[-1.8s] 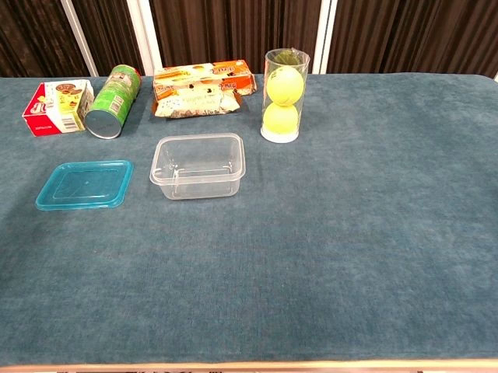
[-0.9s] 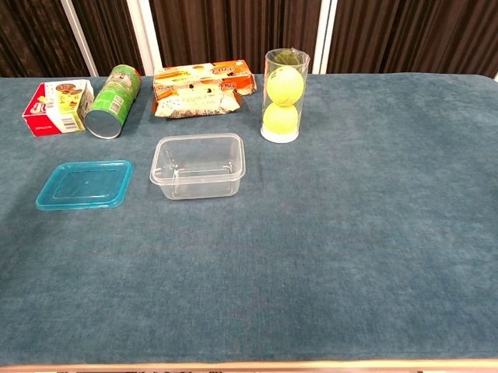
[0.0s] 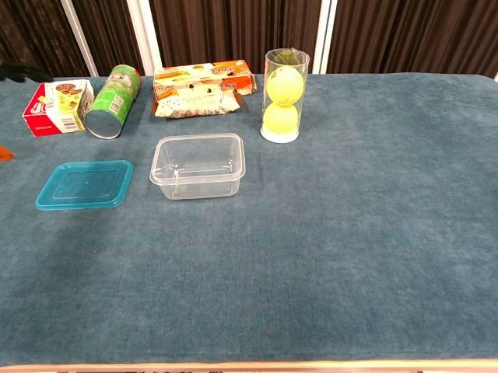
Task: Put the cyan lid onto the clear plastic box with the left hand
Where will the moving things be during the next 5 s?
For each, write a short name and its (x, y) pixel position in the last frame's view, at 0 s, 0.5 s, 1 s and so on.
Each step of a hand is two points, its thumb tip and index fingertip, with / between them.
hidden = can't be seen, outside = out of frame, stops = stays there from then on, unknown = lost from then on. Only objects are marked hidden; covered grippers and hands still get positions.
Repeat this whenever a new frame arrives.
cyan plastic lid: (85, 185) (85, 185) (85, 185) (85, 185) (85, 185) (85, 185) (85, 185) (82, 183) (80, 176) (86, 151) (118, 124)
left robot hand: (12, 157)/(54, 80) (38, 184)/(78, 114) (55, 202)/(95, 136) (67, 209)/(106, 144) (73, 213)/(111, 149) (76, 216)/(112, 153) (77, 217)/(114, 155) (72, 214)/(110, 155) (70, 206)/(107, 148) (75, 182)/(114, 122) (110, 153)/(145, 95)

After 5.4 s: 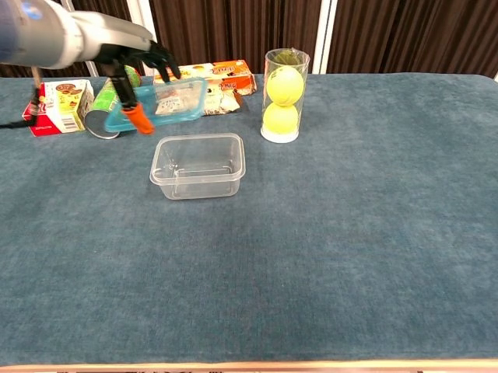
cyan plastic lid: (157, 105) (192, 123) (194, 135) (192, 143) (192, 148) (193, 151) (190, 153) stops
left robot hand: (151, 132)/(180, 77) (189, 149)/(211, 97) (192, 162)/(211, 108) (189, 172)/(208, 117) (190, 177)/(209, 121) (191, 180)/(211, 124) (189, 182)/(209, 126) (189, 183)/(209, 127) stops

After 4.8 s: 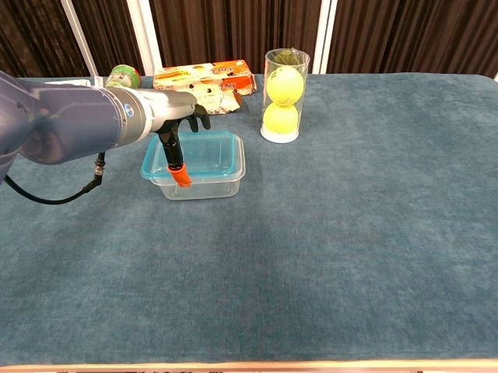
cyan plastic lid: (189, 155) (192, 157) (193, 157) (194, 156) (198, 154) (200, 154) (203, 155) (201, 155) stops
left robot hand: (188, 186)/(209, 129) (191, 188)/(211, 129) (192, 188)/(210, 129) (193, 187)/(211, 127) (198, 185)/(216, 124) (201, 185)/(218, 125) (204, 186)/(221, 125) (202, 187)/(218, 124) (200, 187)/(215, 124) (198, 189)/(216, 122) (195, 187)/(216, 120)

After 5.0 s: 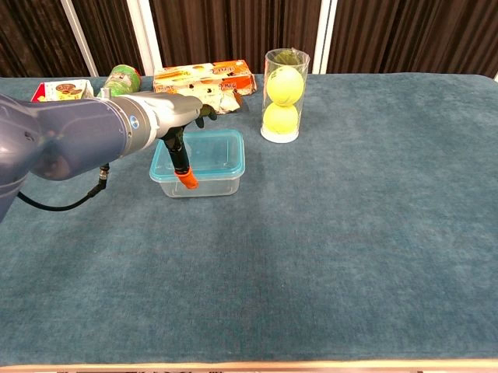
left robot hand: (195, 187)/(216, 120) (194, 189)/(221, 118) (204, 152)/(227, 103) (211, 133)/(219, 112) (214, 127)/(214, 118) (214, 122)/(211, 117) (218, 126)/(214, 121) (227, 134)/(224, 129) (237, 134)/(234, 130) stops

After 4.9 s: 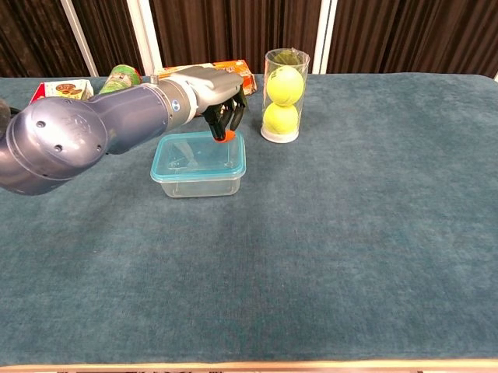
cyan plastic lid: (199, 155) (200, 155) (200, 155) (199, 155) (199, 155) (199, 155) (199, 155) (199, 156) (199, 160) (201, 164) (203, 165)
left robot hand: (235, 134)/(233, 131) (238, 138)/(235, 134) (238, 140)/(236, 136) (240, 135)/(237, 131) (248, 140)/(245, 136) (249, 152)/(247, 149) (241, 161)/(239, 158) (234, 165)/(231, 162) (231, 170)/(229, 167) (232, 176)/(229, 173) (234, 179)/(232, 176)

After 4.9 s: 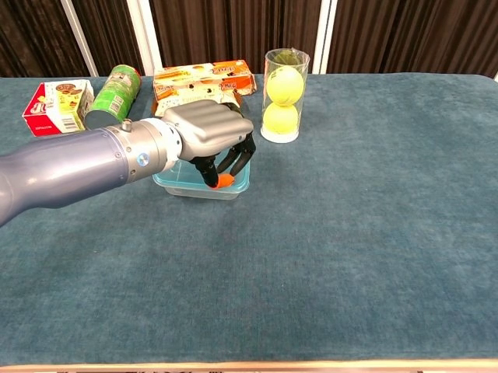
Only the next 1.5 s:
cyan plastic lid: (203, 165) (203, 166) (200, 159) (198, 155)
left robot hand: (234, 179)/(232, 176) (234, 180)/(231, 177) (234, 164)/(231, 160) (189, 132)/(206, 94)

